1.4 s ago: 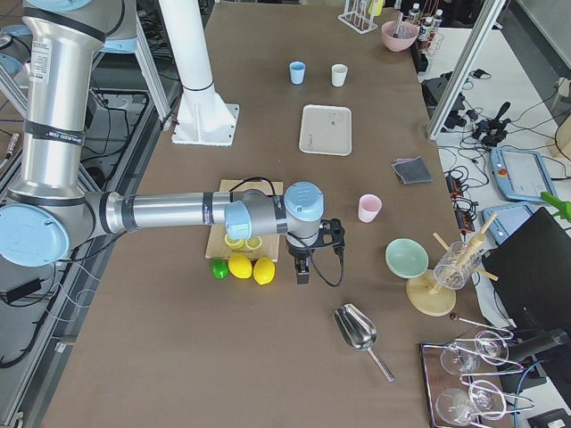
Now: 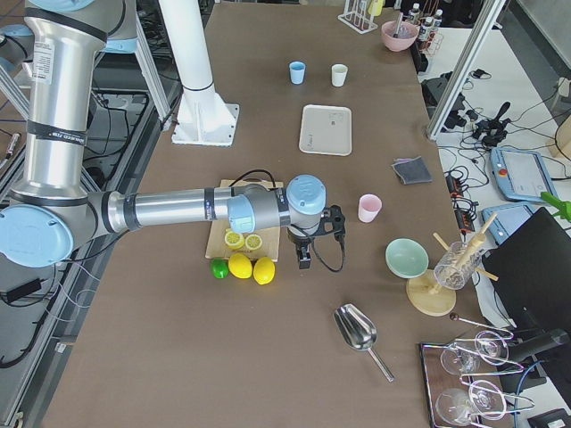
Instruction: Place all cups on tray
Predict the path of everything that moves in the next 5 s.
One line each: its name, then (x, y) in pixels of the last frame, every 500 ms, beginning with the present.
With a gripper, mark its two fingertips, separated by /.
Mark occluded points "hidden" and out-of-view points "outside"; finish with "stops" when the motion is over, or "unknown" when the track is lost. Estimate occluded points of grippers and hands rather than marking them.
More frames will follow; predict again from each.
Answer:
green cup: hidden (310, 205) (310, 205) (310, 205) (310, 205) (310, 205) (310, 205) (313, 195) (319, 174) (319, 154) (319, 134)
robot's left gripper: outside outside outside outside outside outside outside outside (326, 2)/(323, 7) (314, 31)/(313, 37) (305, 48)/(303, 55)
robot's right gripper: (298, 230)/(302, 258) (298, 200)/(305, 226) (302, 169)/(310, 193) (304, 165)/(316, 188) (310, 169)/(320, 191) (315, 187)/(324, 208) (308, 201)/(315, 218) (310, 209)/(311, 210) (321, 180)/(322, 181) (321, 144)/(321, 144) (320, 135)/(320, 136)

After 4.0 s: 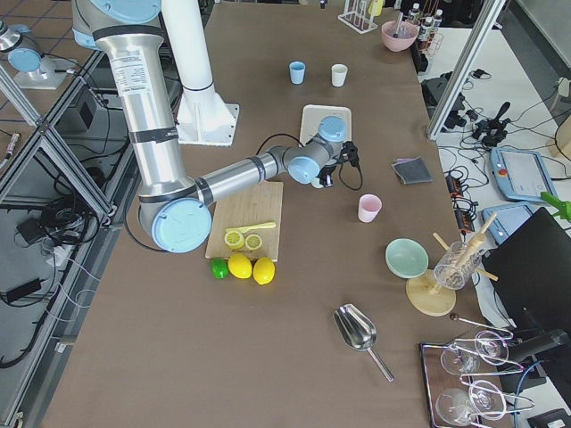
green cup: (319, 176) (319, 156) (319, 136) stops
pink cup: (369, 208) (369, 208) (369, 208) (369, 208) (369, 208) (369, 208) (369, 208) (369, 208) (369, 208) (369, 201) (367, 188)
blue cup: (297, 72) (297, 72) (297, 72) (297, 72) (302, 77) (310, 84) (320, 96) (330, 108) stops
robot's left gripper: (326, 0)/(323, 5) (315, 29)/(314, 35) (305, 48)/(304, 55) (300, 57)/(298, 64) (299, 66)/(298, 67) (309, 76)/(309, 76) (323, 91)/(323, 91) (332, 99)/(332, 102) (337, 89)/(336, 97) (339, 61)/(339, 68) (347, 51)/(344, 58)
robot's right gripper: (321, 183)/(321, 183) (321, 145)/(321, 146) (320, 135)/(320, 136) (324, 128)/(325, 137) (338, 131)/(340, 147) (363, 172)/(366, 190) (374, 202)/(377, 222) (372, 201)/(376, 221) (367, 200)/(371, 218) (366, 205)/(368, 218) (367, 199)/(367, 200)

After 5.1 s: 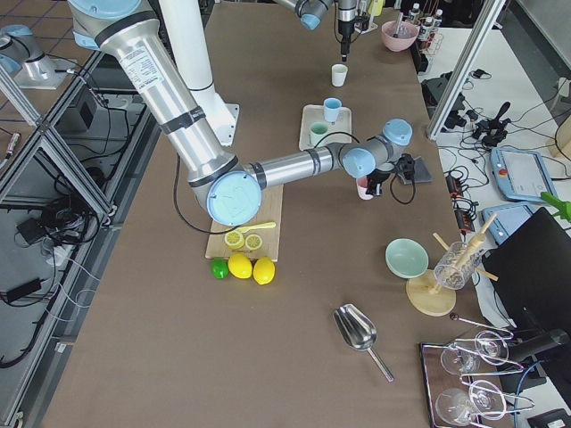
pink cup: (367, 185) (358, 158) (351, 138) (347, 139) (343, 140) stops
white cup: (339, 75) (339, 75) (337, 77) (329, 85) (322, 93) (316, 100) (315, 102) stops
robot's left gripper: (347, 52)/(344, 60) (341, 59)/(338, 66) (339, 66)/(338, 68) (345, 69)/(345, 69) (330, 80)/(330, 80) (315, 93)/(315, 94) (315, 89)/(314, 94) (328, 56)/(323, 65) (334, 25)/(328, 34) (330, 7)/(324, 15) (326, 6)/(321, 14)
robot's right gripper: (367, 191)/(367, 192) (359, 154)/(359, 155) (348, 143)/(348, 144) (340, 142)/(340, 143) (338, 137)/(339, 144) (341, 129)/(343, 147) (347, 132)/(349, 151) (356, 154)/(358, 175) (353, 210)/(359, 235) (332, 251)/(339, 279) (330, 254)/(337, 282)

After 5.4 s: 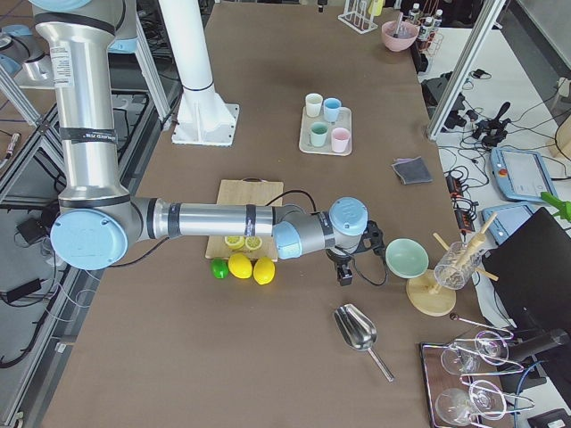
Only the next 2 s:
robot's right gripper: (332, 250)/(340, 278) (339, 245)/(347, 272) (340, 241)/(349, 268) stops

